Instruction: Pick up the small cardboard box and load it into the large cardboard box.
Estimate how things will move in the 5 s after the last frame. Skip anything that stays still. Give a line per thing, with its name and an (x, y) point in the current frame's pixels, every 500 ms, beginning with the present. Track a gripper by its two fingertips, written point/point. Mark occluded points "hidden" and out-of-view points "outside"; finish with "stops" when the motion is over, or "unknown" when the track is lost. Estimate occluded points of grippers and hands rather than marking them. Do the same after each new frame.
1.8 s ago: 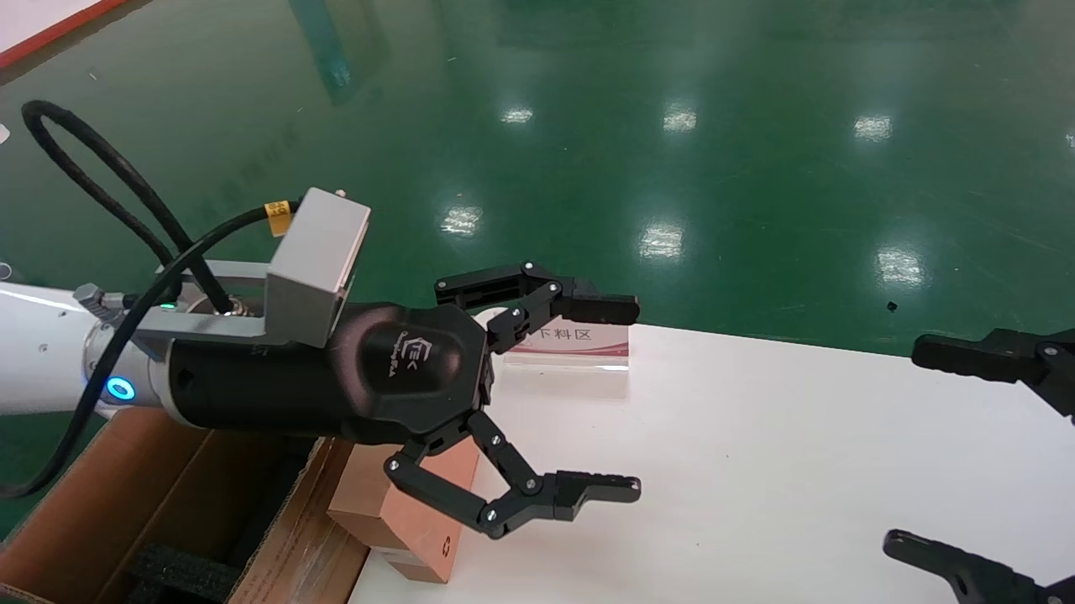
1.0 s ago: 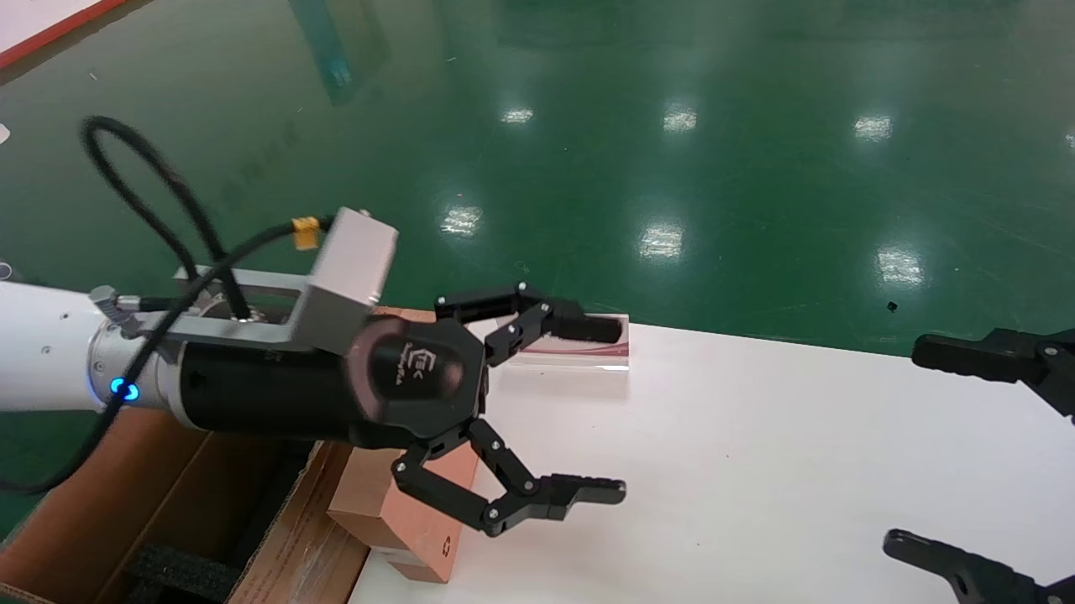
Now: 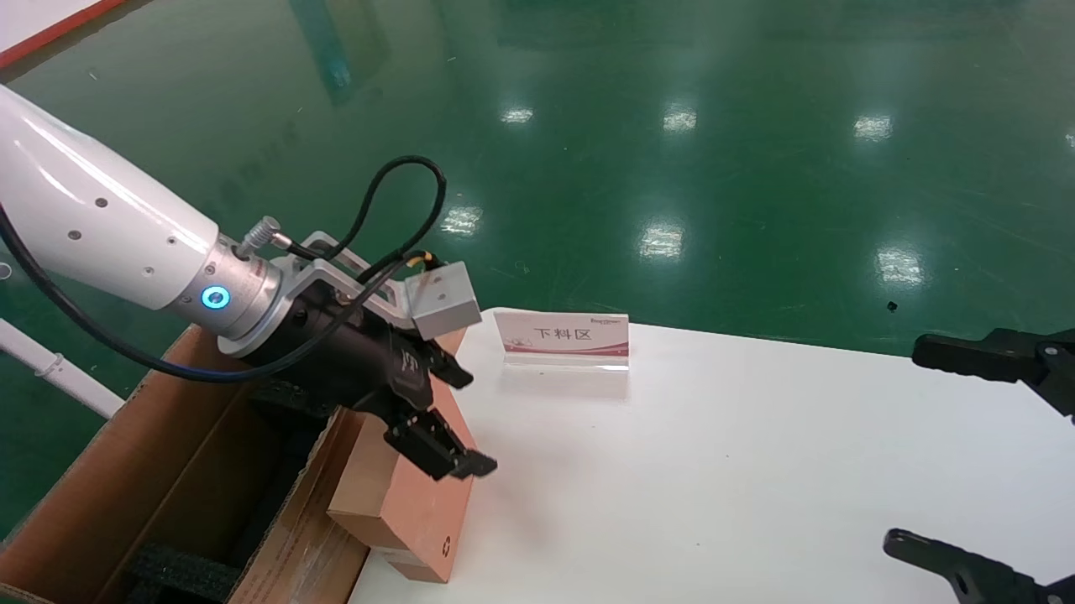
small cardboard box: (408, 473) (408, 473) (407, 474) (406, 475) (406, 475) (405, 475) (398, 475) (395, 476) (392, 477) (359, 445) (284, 361)
robot's left gripper: (503, 455)/(491, 377) (465, 456)/(450, 382) (422, 462)/(402, 391) (407, 477)/(383, 409) (415, 464)/(388, 398) (419, 472)/(392, 408) (418, 479)/(391, 417) (417, 479)/(391, 418) (418, 473)/(396, 424) (428, 425)/(417, 400) (393, 229)/(380, 206)
robot's right gripper: outside outside outside outside outside outside outside outside outside (1049, 595)/(1060, 499) (1043, 553)/(1046, 529)

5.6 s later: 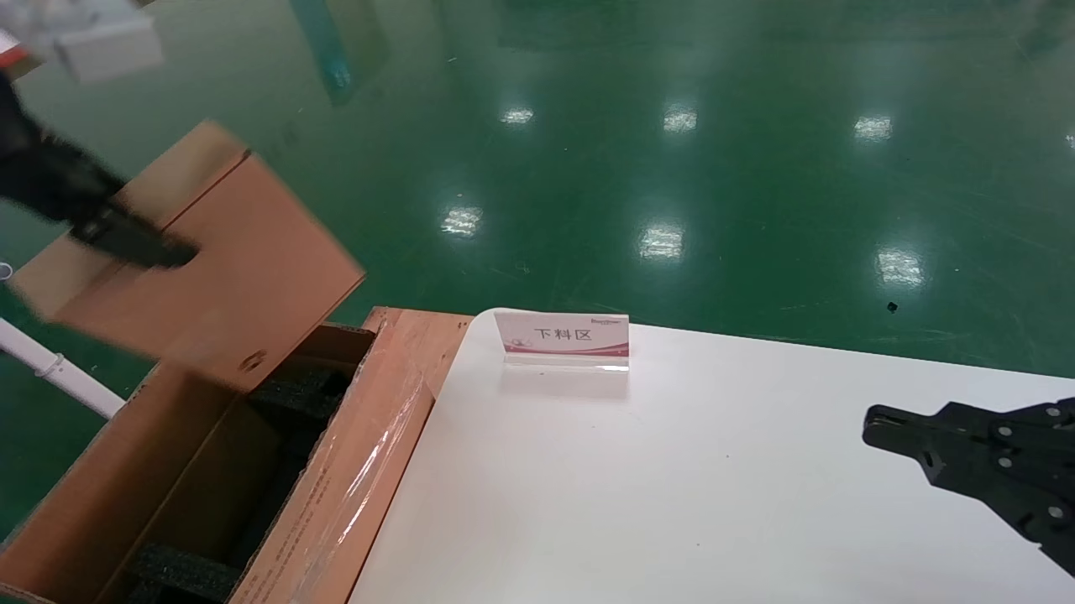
small cardboard box: (193, 260) (141, 403) (146, 448) (146, 453) (144, 454) (142, 451) (146, 454) (149, 459) (152, 465) (157, 470) (180, 478)
robot's left gripper: (223, 248)/(207, 225) (165, 367)/(150, 348) (168, 413)/(153, 398) (168, 421)/(152, 407) (169, 419)/(152, 406) (164, 415)/(146, 402) (165, 416)/(147, 404) (174, 427)/(157, 416) (175, 443)/(162, 434) stops
robot's right gripper: (1043, 547)/(1044, 535) (1043, 557)/(1047, 526) (1052, 602)/(1063, 494) outside outside stops

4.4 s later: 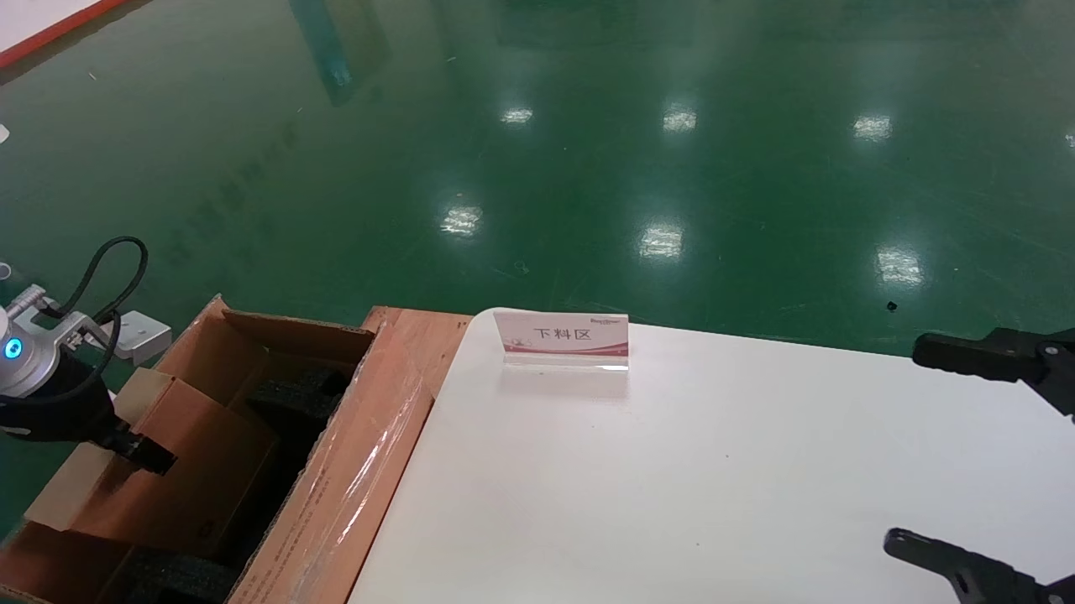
small cardboard box: (154, 470) (168, 471) (230, 504) (242, 510) stops
robot's left gripper: (175, 446)/(162, 437) (179, 448)/(157, 434) (199, 437)/(159, 407) (310, 355)/(273, 307) (393, 329)/(361, 274) (486, 370)/(463, 304) (581, 425)/(567, 339) (645, 471)/(639, 353) (634, 488)/(635, 331) (624, 488)/(625, 325) (624, 488)/(625, 325)

